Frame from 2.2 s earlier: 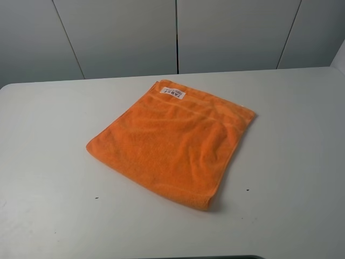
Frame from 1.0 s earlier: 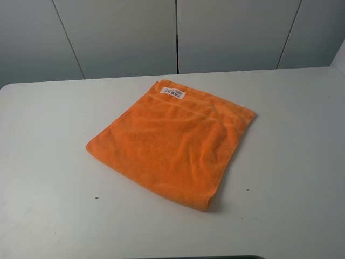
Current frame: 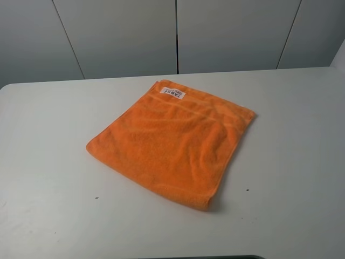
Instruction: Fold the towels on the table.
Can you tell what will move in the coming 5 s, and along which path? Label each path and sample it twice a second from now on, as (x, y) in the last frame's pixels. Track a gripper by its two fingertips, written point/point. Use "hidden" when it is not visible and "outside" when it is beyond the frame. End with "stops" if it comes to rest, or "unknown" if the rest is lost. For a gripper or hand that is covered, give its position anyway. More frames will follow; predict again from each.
left gripper: outside outside (35, 130)/(22, 98) (42, 145)/(43, 113) (51, 155)/(64, 124) (57, 157)/(75, 127) (63, 159)/(85, 131) (71, 163)/(93, 136) (74, 165)/(96, 138) (75, 166)/(97, 139) (76, 168)/(99, 141)
right gripper: outside (315, 135)/(341, 105) (238, 145)/(266, 111) (211, 177)/(228, 146) (206, 201)/(219, 171) (200, 210)/(213, 179) (196, 215)/(208, 185) (195, 215)/(208, 185) (194, 219)/(207, 188) (192, 219)/(205, 189) (189, 218)/(203, 188)

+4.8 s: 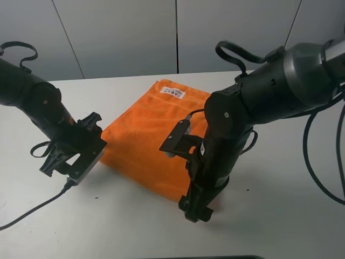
orange towel: (172, 142) (172, 142) (172, 142) (172, 142) (173, 143) (174, 145) (176, 147) (177, 148) (177, 148) (184, 144) (188, 141)
left gripper: (76, 168)/(99, 141) (76, 168)/(99, 141) (76, 168)/(99, 141) (77, 168)/(99, 141) (77, 167)/(99, 142) (86, 157)/(93, 149) (90, 156)/(93, 152) (91, 158)/(94, 153) (92, 157)/(95, 153) (93, 149)/(96, 145) (101, 148)/(104, 144)
right gripper: (189, 218)/(203, 188) (189, 220)/(203, 189) (188, 220)/(202, 189) (187, 220)/(202, 189) (186, 218)/(200, 188) (191, 206)/(195, 197) (196, 207)/(198, 202) (199, 209)/(201, 203) (199, 209)/(201, 203) (205, 203)/(207, 197) (216, 187)/(217, 182)

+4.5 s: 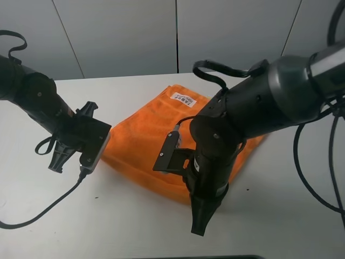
orange towel: (184, 144) (188, 141) (191, 138) (193, 131) (194, 126) (196, 123) (198, 122) (200, 121) (202, 121) stops
left gripper: (93, 149)/(96, 145) (101, 148)/(104, 144) (109, 147)/(111, 142) (114, 127)/(116, 122) (123, 96)/(125, 92) (132, 90)/(134, 86) (140, 88)/(142, 84) (148, 88)/(150, 84) (156, 87)/(158, 83) (161, 87)/(163, 83) (165, 89)/(167, 85)
right gripper: (205, 203)/(206, 198) (215, 188)/(217, 183) (226, 172)/(228, 167) (237, 153)/(238, 148) (243, 141)/(244, 136) (248, 133)/(250, 129) (250, 131)/(252, 127) (250, 131)/(251, 127) (247, 132)/(249, 128) (245, 134)/(246, 129) (243, 134)/(245, 130)

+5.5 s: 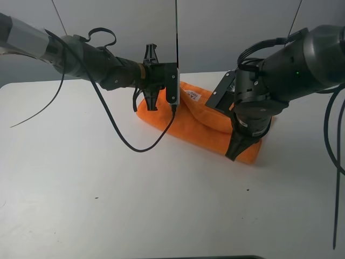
left gripper: (168, 90)/(170, 86) (169, 89)/(170, 83) (174, 86)/(169, 67) (160, 89)/(150, 83) (154, 93)/(131, 84) (150, 103)/(125, 94) (150, 109)/(126, 100) (149, 116)/(124, 112) (145, 124)/(119, 122) (143, 127)/(116, 126) (142, 128)/(116, 127)
right gripper: (242, 135)/(244, 131) (244, 133)/(246, 125) (248, 132)/(250, 105) (242, 130)/(264, 105) (235, 116)/(278, 112) (225, 121)/(265, 121) (220, 124)/(260, 125) (223, 123)/(262, 124) (230, 125)/(269, 128) (231, 127)/(270, 132) (226, 128)/(266, 135)

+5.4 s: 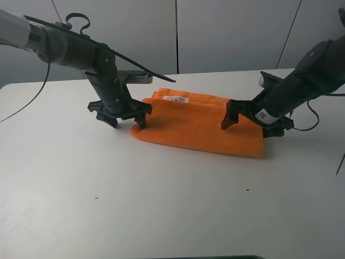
orange towel: (201, 122) (196, 122) (187, 119) (177, 115) (172, 119) stops
left gripper: (142, 129)/(116, 128) (142, 129)/(116, 128) (143, 130)/(117, 127) (143, 131)/(118, 127) (143, 131)/(118, 127) (143, 131)/(118, 127) (143, 131)/(118, 127) (142, 131)/(117, 127) (132, 121)/(105, 115) (117, 81)/(86, 77) (104, 40)/(68, 38)
right gripper: (223, 129)/(263, 137) (223, 128)/(243, 129) (205, 112)/(218, 113) (182, 94)/(191, 96) (166, 103)/(175, 106) (168, 103)/(177, 108) (169, 104)/(178, 109) (169, 107)/(177, 111) (169, 107)/(177, 111) (169, 108)/(177, 112) (145, 93)/(163, 105)

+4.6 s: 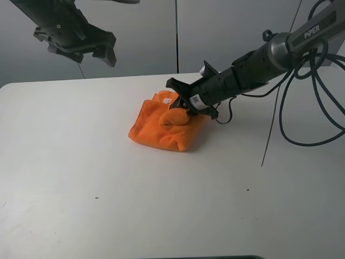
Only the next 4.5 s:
orange towel: (170, 120) (170, 117) (171, 114) stops
left gripper: (113, 66)/(80, 63) (101, 30)/(64, 28) (94, 8)/(54, 7) outside outside outside outside outside outside outside
right gripper: (169, 108)/(177, 112) (135, 88)/(157, 102) (129, 64)/(160, 83) (164, 37)/(196, 52) (253, 7)/(280, 14) outside outside outside outside outside

